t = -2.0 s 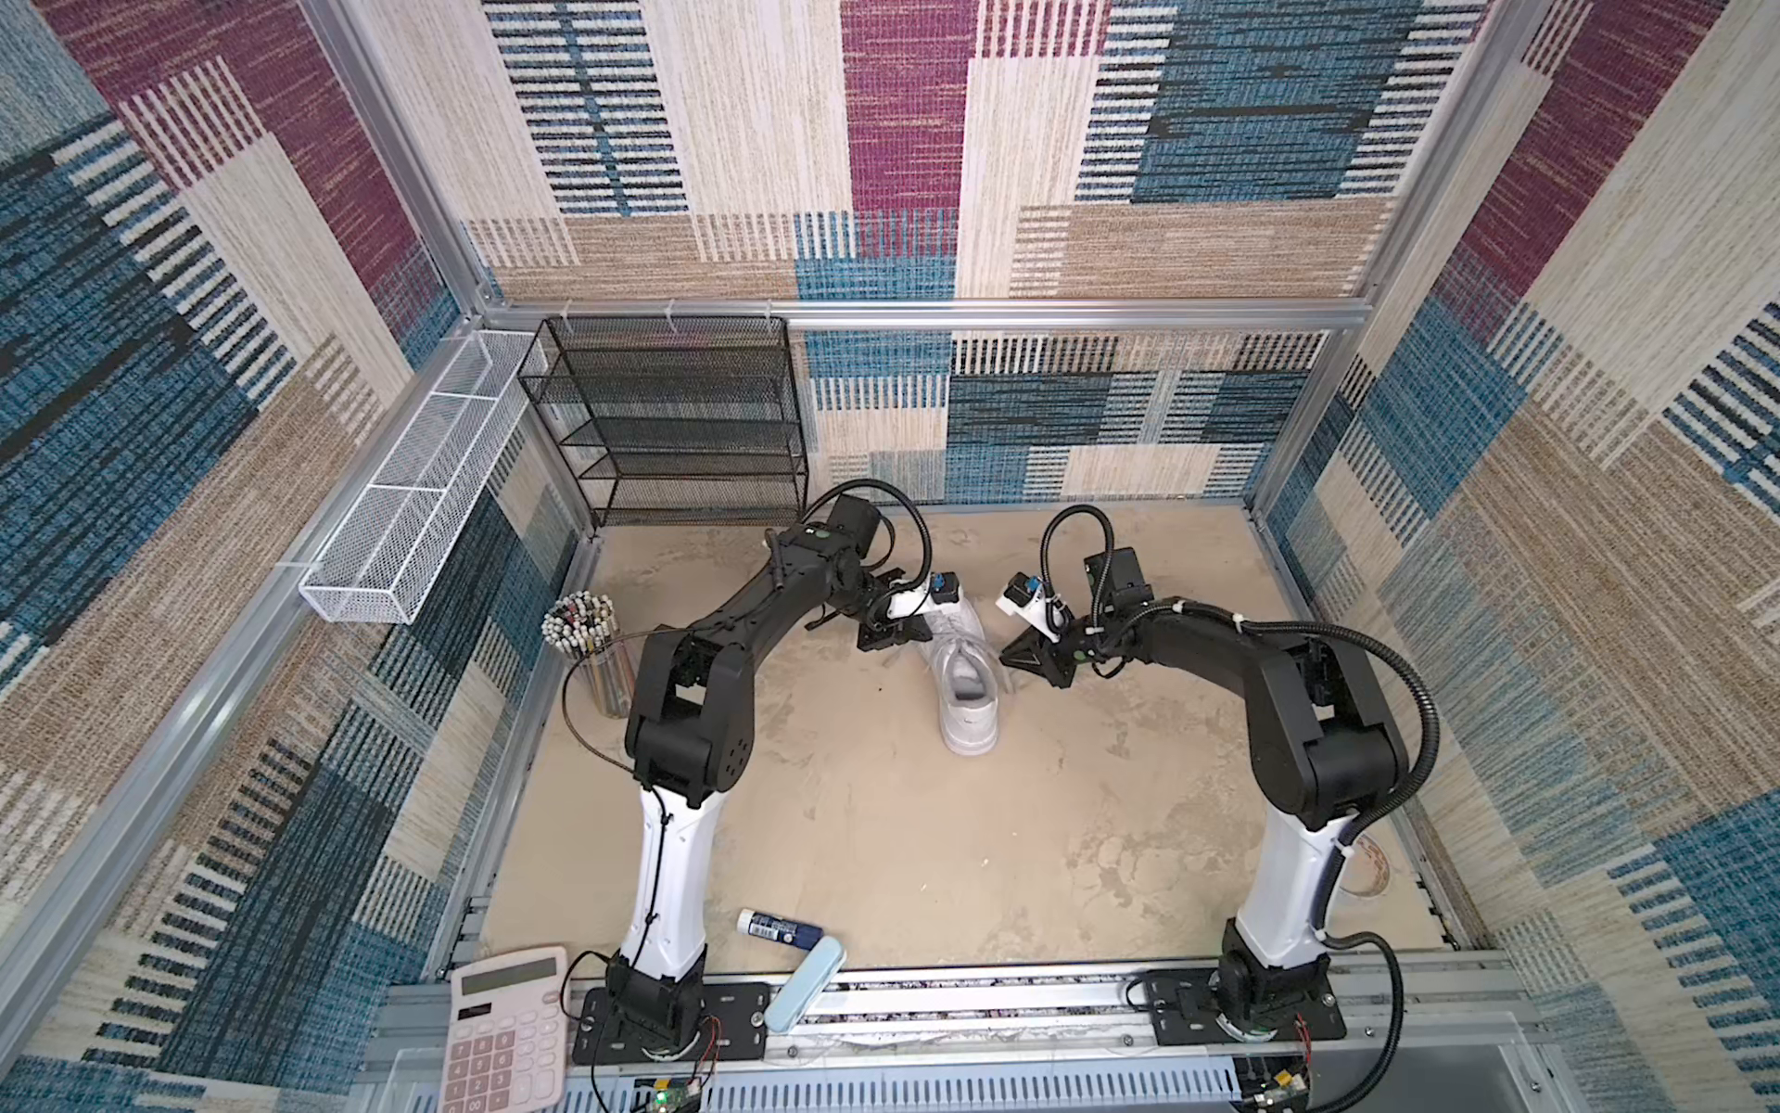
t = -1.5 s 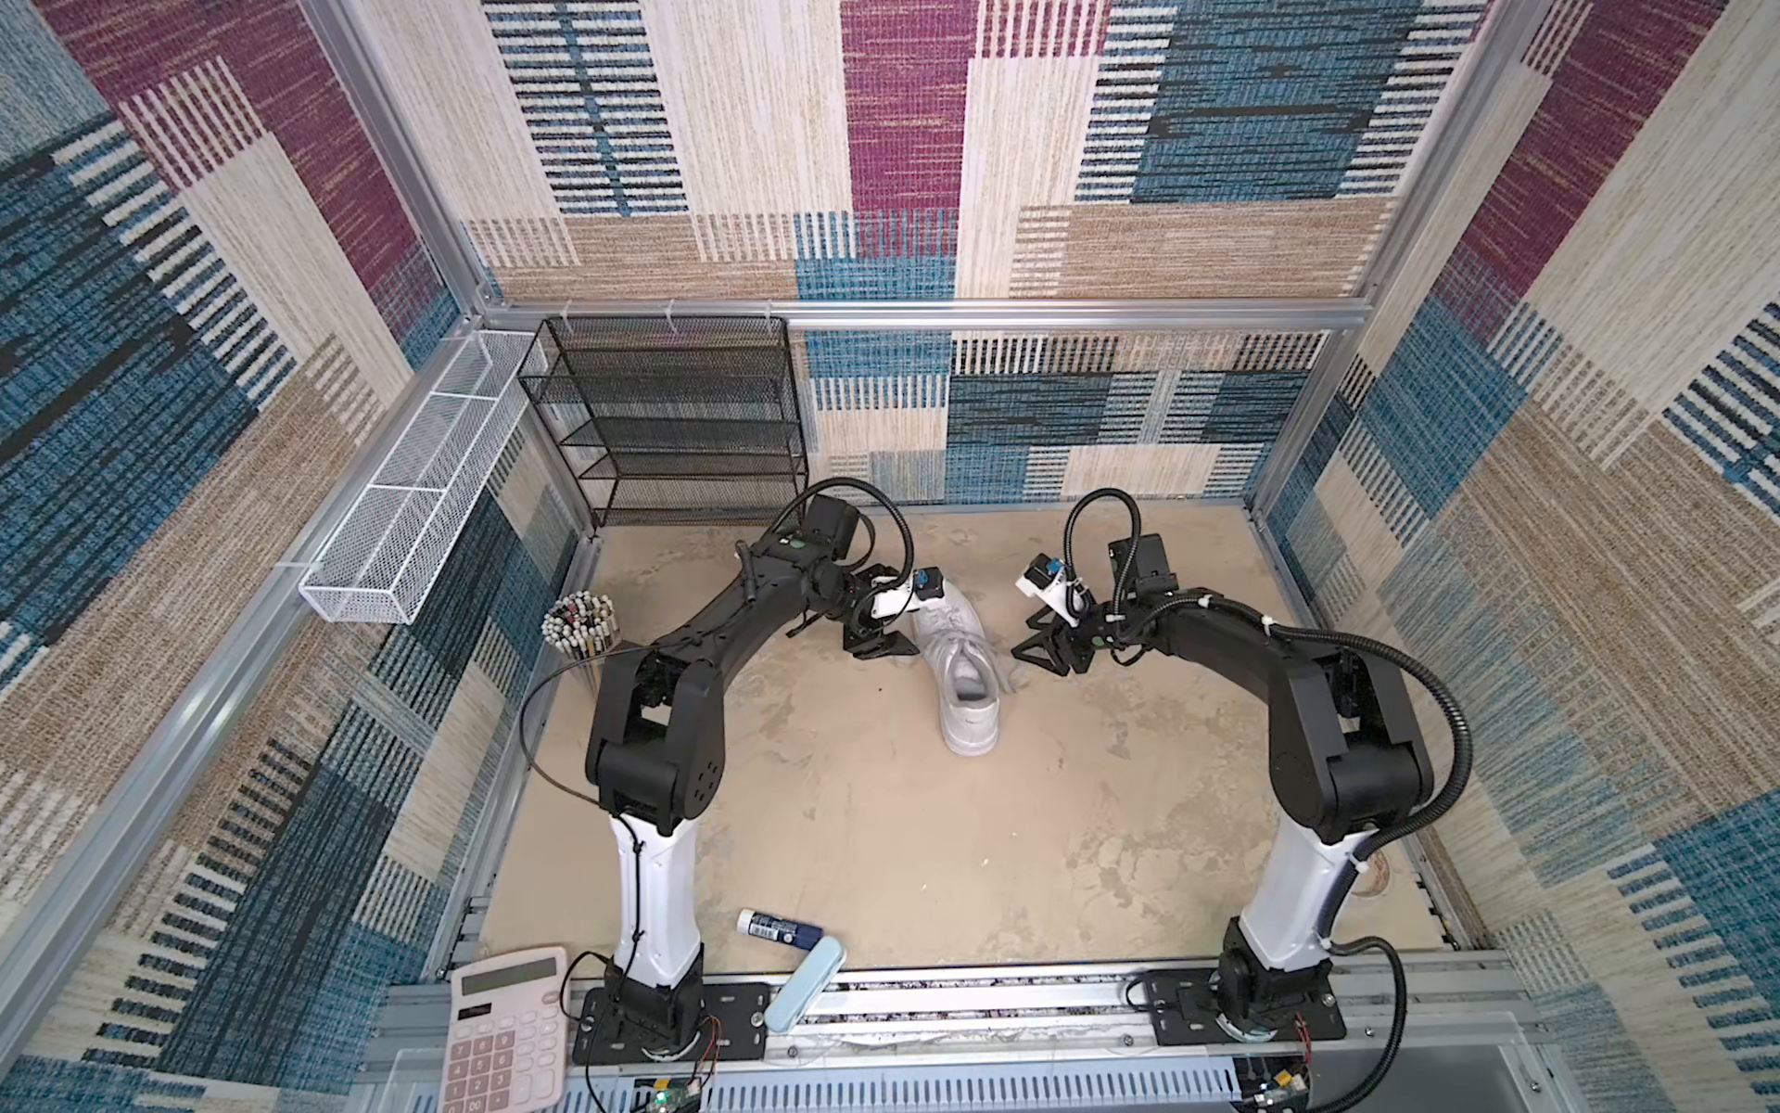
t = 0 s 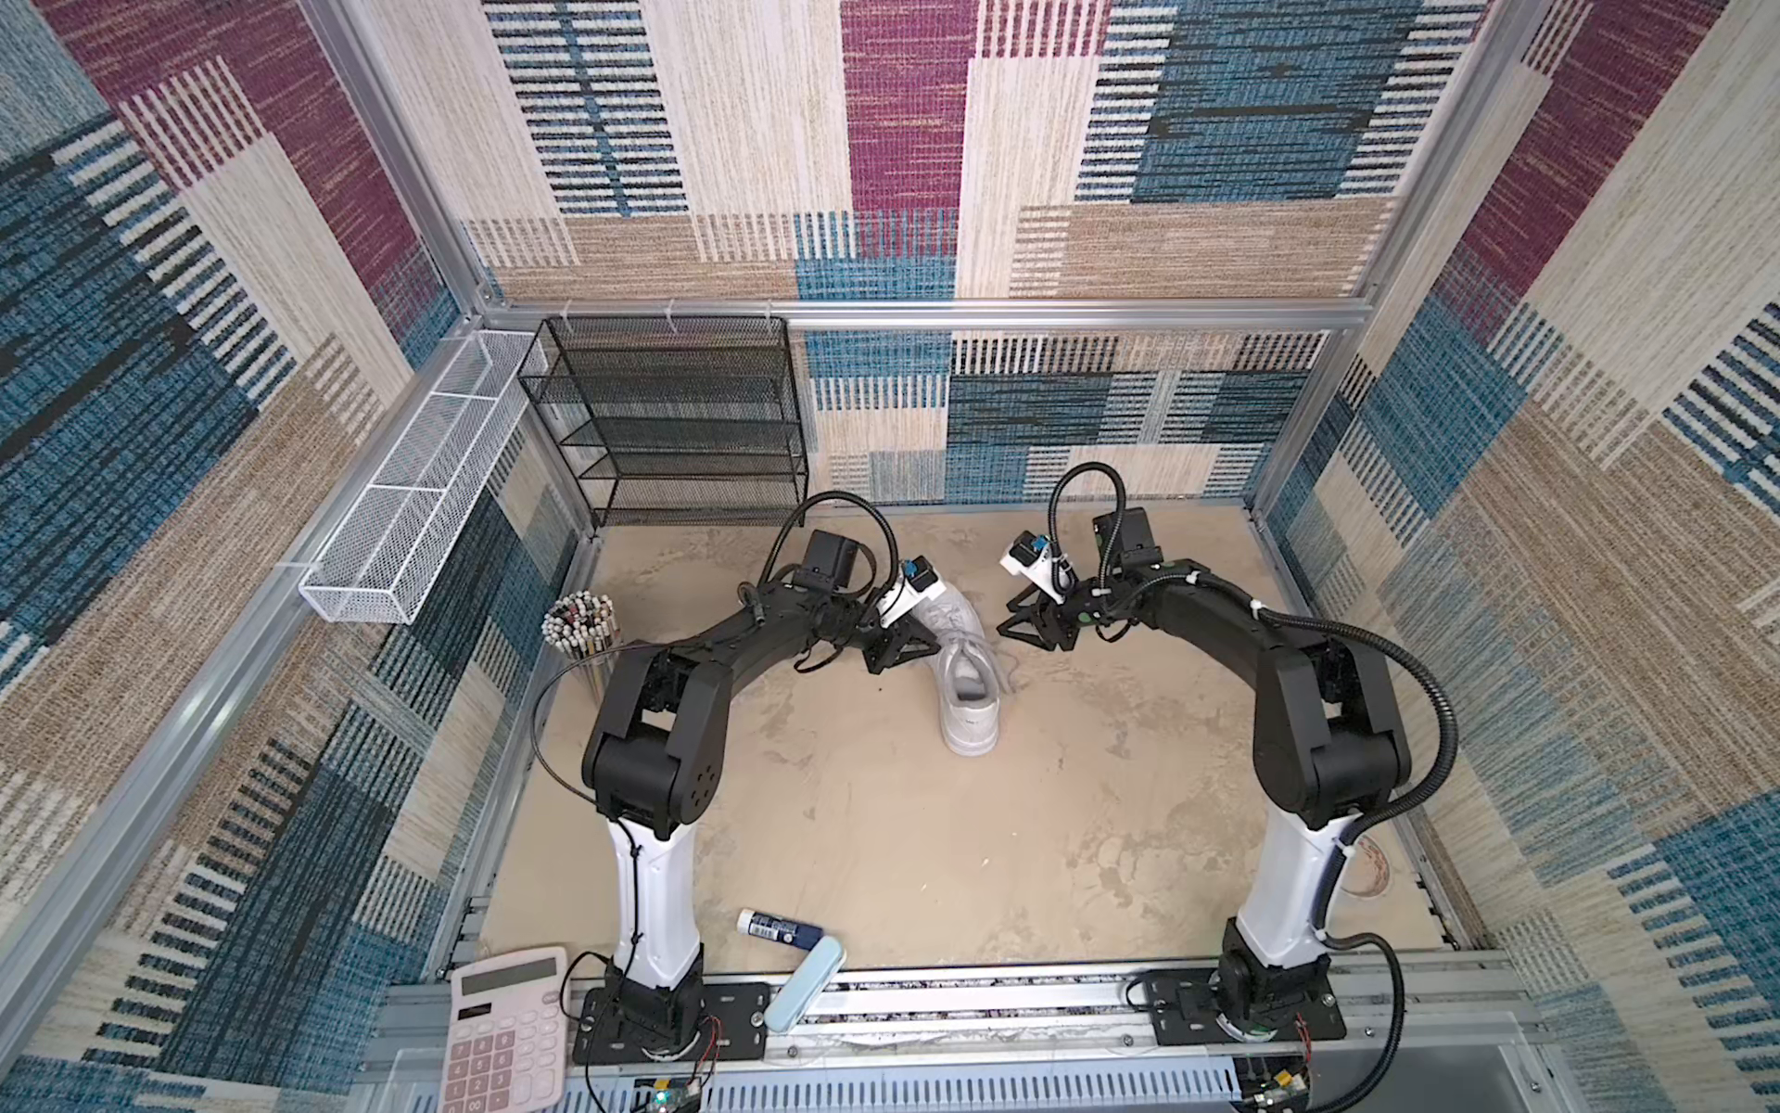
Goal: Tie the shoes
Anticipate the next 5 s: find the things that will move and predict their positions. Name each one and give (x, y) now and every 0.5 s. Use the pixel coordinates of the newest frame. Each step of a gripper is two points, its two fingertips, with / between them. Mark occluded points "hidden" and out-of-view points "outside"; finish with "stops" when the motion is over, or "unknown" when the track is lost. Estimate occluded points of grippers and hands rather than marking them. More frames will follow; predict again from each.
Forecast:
robot's right gripper: (999, 629)/(1009, 608) (998, 629)/(1008, 608) (978, 631)/(986, 608) (958, 634)/(963, 612) (958, 639)/(961, 623) (955, 638)/(958, 628) (954, 637)/(958, 622) (962, 630)/(966, 615) (965, 629)/(969, 614) (952, 636)/(956, 620) (948, 640)/(952, 624)

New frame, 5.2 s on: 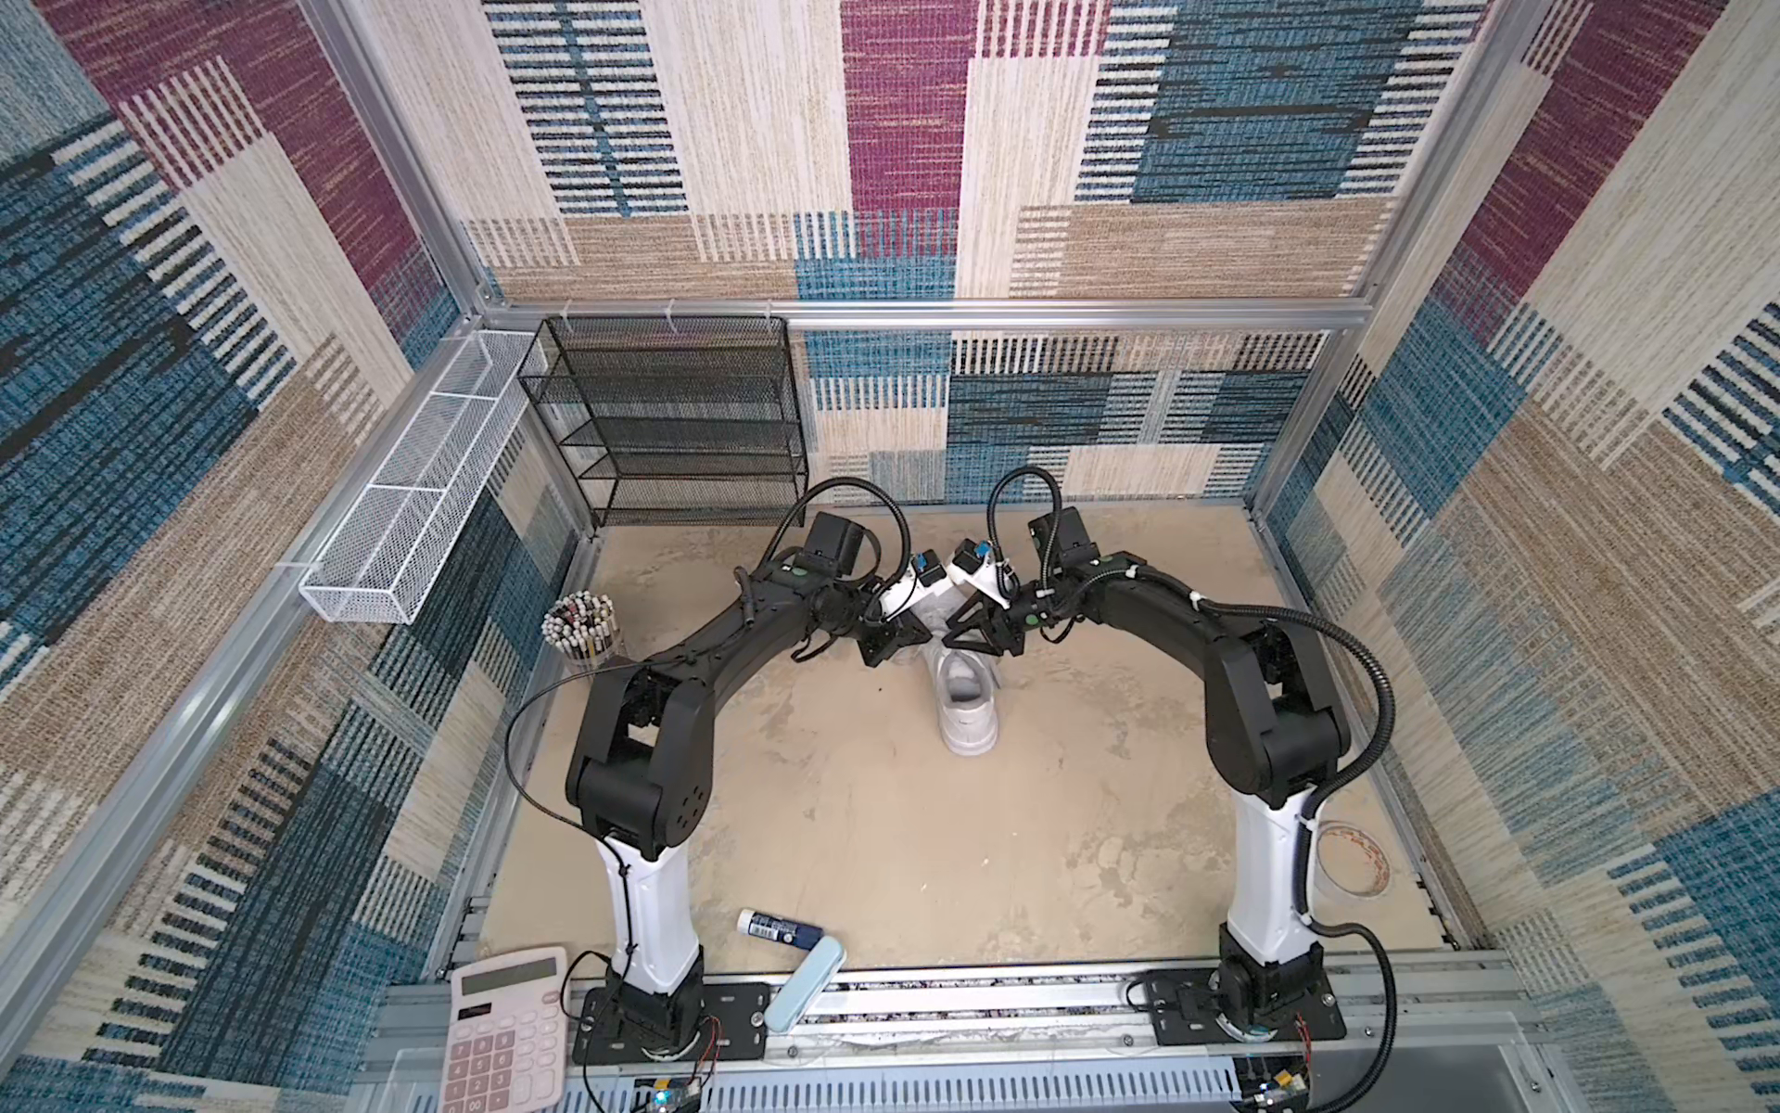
robot's left gripper: (928, 637)/(928, 637) (918, 638)/(918, 638) (908, 638)/(908, 638) (891, 639)/(891, 639) (886, 640)/(886, 640) (885, 645)/(885, 645) (883, 646)/(883, 646) (903, 666)/(903, 666) (907, 658)/(923, 683) (848, 605)/(893, 634) (732, 587)/(800, 594)
robot's right gripper: (944, 643)/(948, 627) (943, 642)/(946, 631) (943, 642)/(946, 632) (944, 642)/(946, 633) (944, 642)/(947, 632) (945, 642)/(947, 633) (945, 642)/(949, 630) (951, 633)/(957, 613) (985, 611)/(996, 591) (1011, 591)/(1040, 563) (1073, 598)/(1126, 583)

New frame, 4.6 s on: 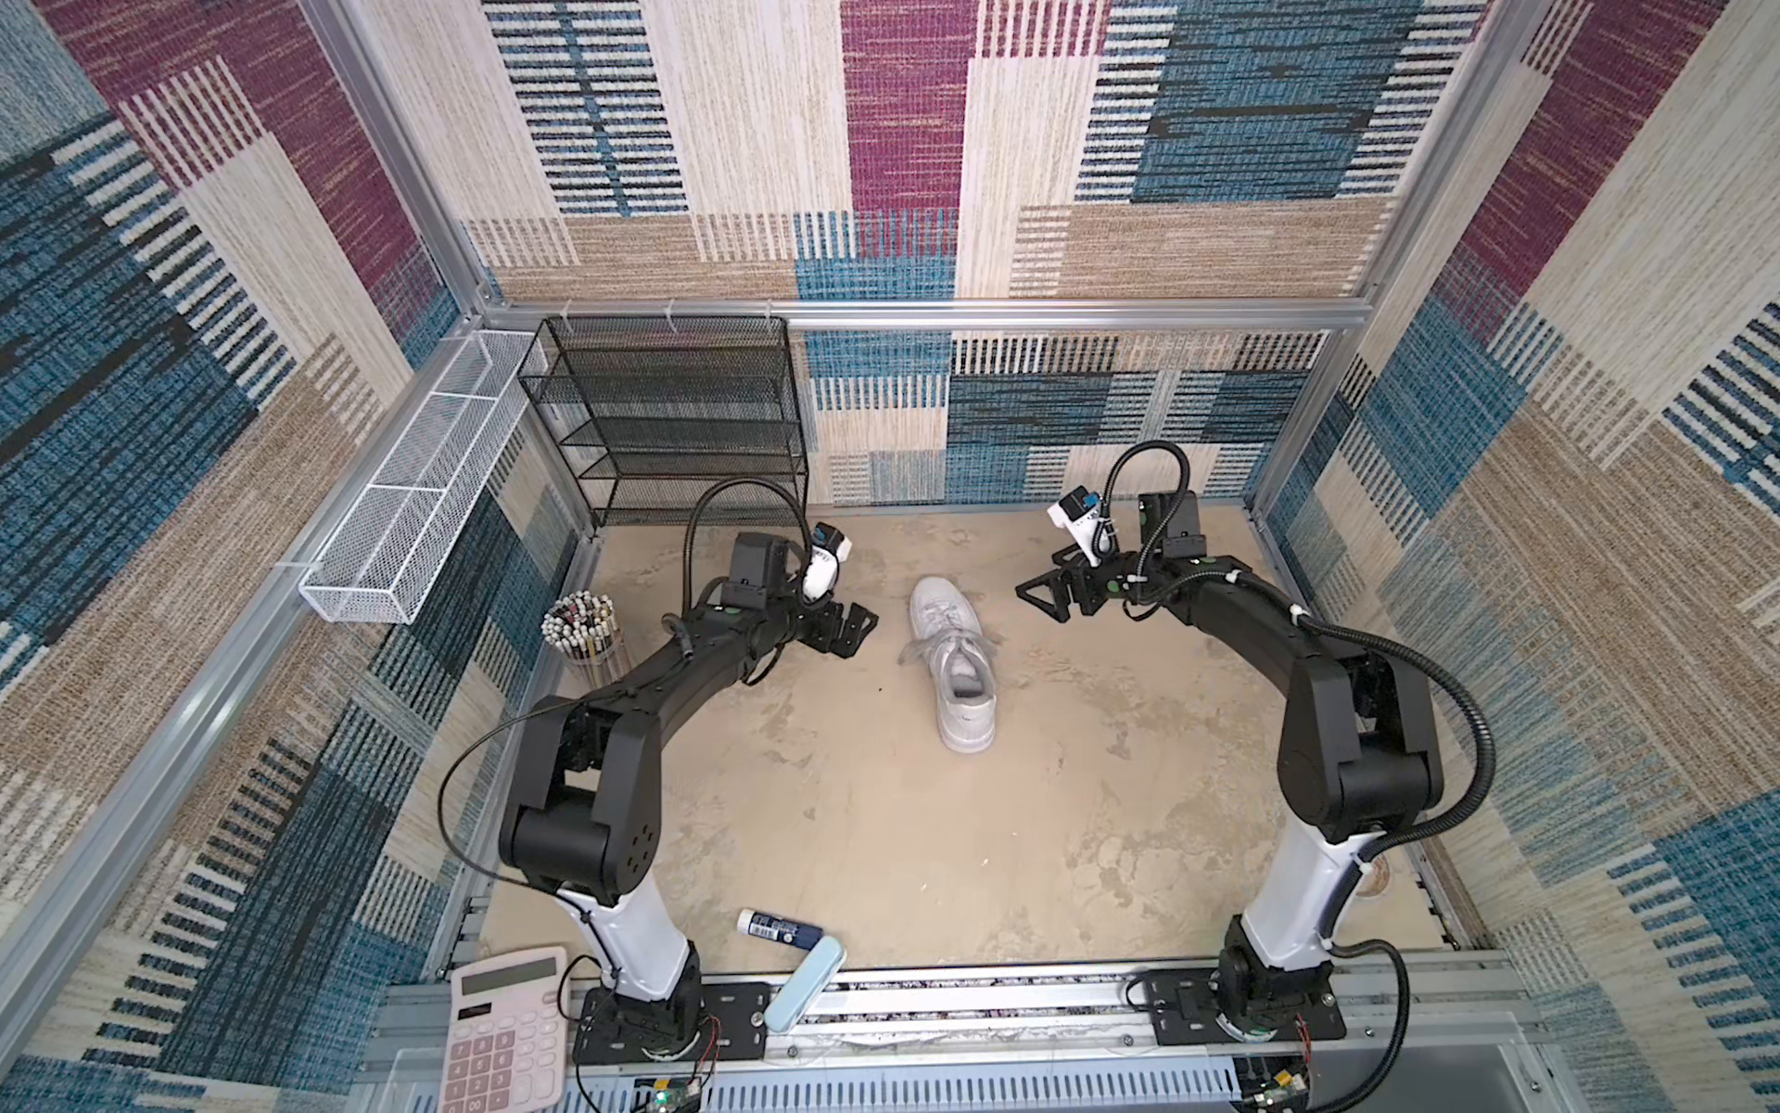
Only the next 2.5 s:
robot's left gripper: (825, 598)/(876, 622) (713, 602)/(782, 606) (670, 655)/(741, 655) (669, 686)/(739, 685) (687, 685)/(754, 691) (674, 659)/(740, 659)
robot's right gripper: (1019, 590)/(1053, 560) (1092, 601)/(1149, 592) (1128, 593)/(1193, 596) (1141, 611)/(1209, 615) (1144, 665)/(1214, 665) (1141, 647)/(1210, 645)

